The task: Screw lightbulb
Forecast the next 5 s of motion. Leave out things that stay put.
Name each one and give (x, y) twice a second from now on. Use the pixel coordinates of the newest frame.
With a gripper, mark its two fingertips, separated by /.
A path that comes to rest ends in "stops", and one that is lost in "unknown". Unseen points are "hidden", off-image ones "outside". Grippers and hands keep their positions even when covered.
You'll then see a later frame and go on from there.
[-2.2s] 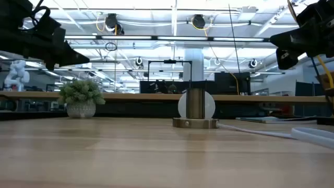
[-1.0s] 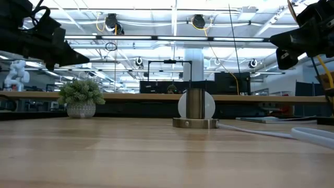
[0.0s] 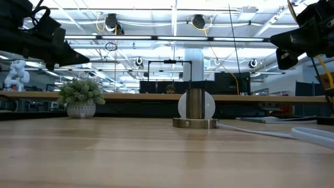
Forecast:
white light bulb: (197, 106) (197, 106) (197, 106) (197, 106) (197, 106) (197, 106) (194, 106) (187, 106) (174, 108) (173, 109) (176, 108)
robot's right gripper: (271, 40)/(271, 40) (271, 40)/(271, 40) (271, 40)/(271, 40) (271, 40)/(271, 40) (266, 20)/(266, 20) (249, 21)/(249, 21) (227, 79)/(227, 79) (199, 114)/(199, 114) (192, 89)/(192, 89) (178, 89)/(183, 91) (173, 116)/(180, 114)

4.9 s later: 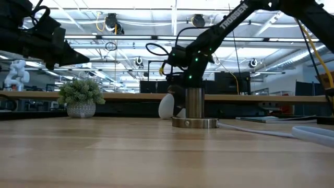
white light bulb: (176, 108) (177, 107) (196, 73) (207, 47) (203, 38) (199, 33) (198, 30) (199, 34) (200, 36) (199, 36) (198, 42)
robot's left gripper: (88, 61)/(88, 61) (88, 61)/(88, 61) (88, 61)/(88, 61) (89, 57)/(89, 57) (91, 35)/(91, 35) (116, 48)/(116, 48) (159, 51)/(159, 50) (180, 49)/(183, 38) stops
robot's right gripper: (174, 115)/(181, 113) (176, 112)/(180, 112) (200, 81)/(202, 83) (211, 50)/(212, 59) (198, 49)/(199, 57) (195, 36)/(195, 44) (195, 34)/(195, 43) (196, 38)/(196, 47) (198, 40)/(197, 48) (195, 42)/(194, 50) (195, 50)/(194, 58)

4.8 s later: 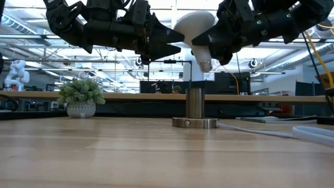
white light bulb: (197, 39) (198, 45) (198, 51) (193, 56) (191, 60) (191, 62) (190, 62) (191, 62) stops
robot's left gripper: (181, 49)/(184, 38) (179, 60)/(182, 50) (178, 60)/(181, 51) (178, 56)/(180, 47) (176, 62)/(177, 54) (176, 62)/(177, 54) (175, 64)/(176, 57) (175, 62)/(177, 55) (175, 63)/(177, 56) (176, 59)/(177, 52) (177, 58)/(177, 51)
robot's right gripper: (192, 42)/(192, 52) (197, 55)/(196, 63) (196, 53)/(196, 62) (187, 58)/(188, 66) (190, 70)/(192, 76) (194, 73)/(194, 77) (196, 75)/(196, 79) (197, 76)/(197, 80) (198, 75)/(198, 80) (196, 71)/(195, 75) (196, 70)/(194, 73)

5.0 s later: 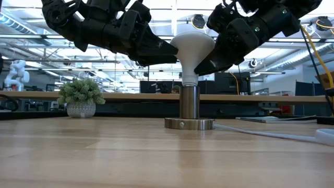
white light bulb: (192, 60) (189, 62) (189, 62) (186, 62) stops
robot's left gripper: (177, 58)/(177, 51) (174, 62)/(176, 59) (175, 60)/(176, 57) (174, 63)/(176, 59) (174, 67)/(175, 61) (176, 65)/(177, 58) (179, 65)/(181, 58) stops
robot's right gripper: (196, 70)/(194, 73) (194, 73)/(194, 73) (194, 69)/(194, 70) (191, 65)/(192, 68) (191, 66)/(192, 69) (191, 66)/(192, 68) (192, 68)/(193, 70) (194, 71)/(195, 73) (198, 75)/(198, 76) (208, 83)/(208, 83) (204, 78)/(204, 78)

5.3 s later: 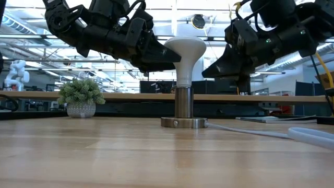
white light bulb: (185, 61) (184, 61) (183, 60) (184, 60) (185, 60) (176, 59) (173, 58) (173, 58) (172, 58) stops
metal lamp base with socket: (184, 110) (182, 110) (181, 110) (180, 110) (178, 110) (173, 110) stops
robot's left gripper: (178, 66)/(180, 59) (178, 66)/(180, 59) (178, 67)/(180, 60) (178, 66)/(180, 59) (178, 65)/(179, 59) (177, 68)/(178, 62) (176, 70)/(177, 65) (177, 67)/(178, 61) (176, 72)/(176, 66) stops
robot's right gripper: (203, 74)/(203, 74) (194, 82)/(194, 82) (192, 77)/(192, 77) (192, 81)/(192, 81) (192, 79)/(192, 79) (185, 73)/(185, 73) (187, 73)/(187, 73) (186, 72)/(186, 72) (190, 75)/(190, 75) (189, 77)/(189, 77) (187, 72)/(188, 73)

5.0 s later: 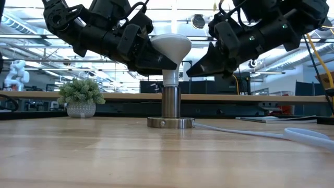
white light bulb: (171, 60) (171, 60) (170, 60) (171, 60) (173, 59) (174, 50) (177, 40) (177, 37) (176, 35) (176, 33) (176, 32)
metal lamp base with socket: (171, 110) (171, 110) (170, 110) (161, 110) (154, 110) stops
robot's left gripper: (176, 72)/(176, 67) (175, 72)/(176, 67) (175, 72)/(176, 67) (175, 73)/(176, 68) (175, 71)/(176, 68) (179, 60)/(181, 57) (181, 50)/(183, 44) (182, 42)/(185, 35) (182, 43)/(185, 34) (182, 43)/(185, 35) (182, 45)/(184, 37)
robot's right gripper: (187, 72)/(188, 73) (186, 72)/(186, 72) (181, 78)/(181, 78) (174, 75)/(174, 75) (178, 81)/(178, 81) (185, 54)/(185, 54) (189, 54)/(189, 57) (175, 52)/(177, 61) (166, 53)/(169, 61) (165, 52)/(167, 57) (169, 49)/(170, 53)

